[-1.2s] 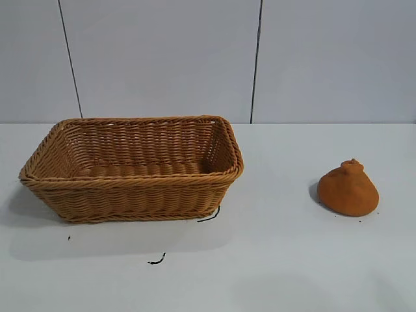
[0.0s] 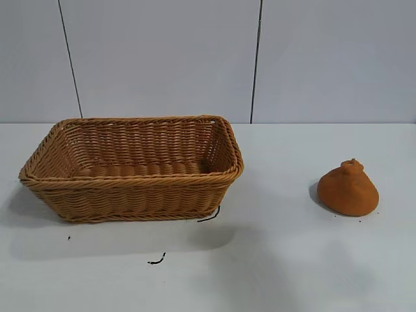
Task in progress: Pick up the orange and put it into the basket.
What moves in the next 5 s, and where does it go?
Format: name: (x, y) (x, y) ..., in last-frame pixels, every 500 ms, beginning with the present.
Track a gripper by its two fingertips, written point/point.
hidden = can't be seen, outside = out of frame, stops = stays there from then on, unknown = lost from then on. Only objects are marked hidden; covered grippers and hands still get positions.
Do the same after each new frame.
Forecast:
orange fruit with knobby top: (348, 190) (348, 190) (348, 190) (349, 189) (349, 176) (345, 127) (270, 129) (195, 130) (156, 150) (155, 171) (153, 169)
black robot gripper: outside outside (337, 148)/(396, 151) (329, 186)/(380, 188) (340, 173)/(369, 170) (342, 125)/(362, 116) (267, 126)/(286, 117) (193, 127)/(210, 118) (148, 141)/(174, 132) (165, 135)/(206, 127) (241, 103)/(286, 96)

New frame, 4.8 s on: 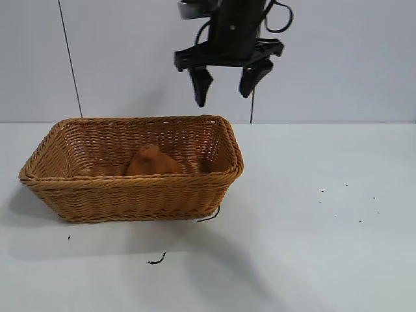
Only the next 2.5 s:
black robot gripper: (201, 107)/(245, 97) (300, 99)/(345, 95) (351, 117)/(381, 116) (399, 135)/(415, 136) outside outside

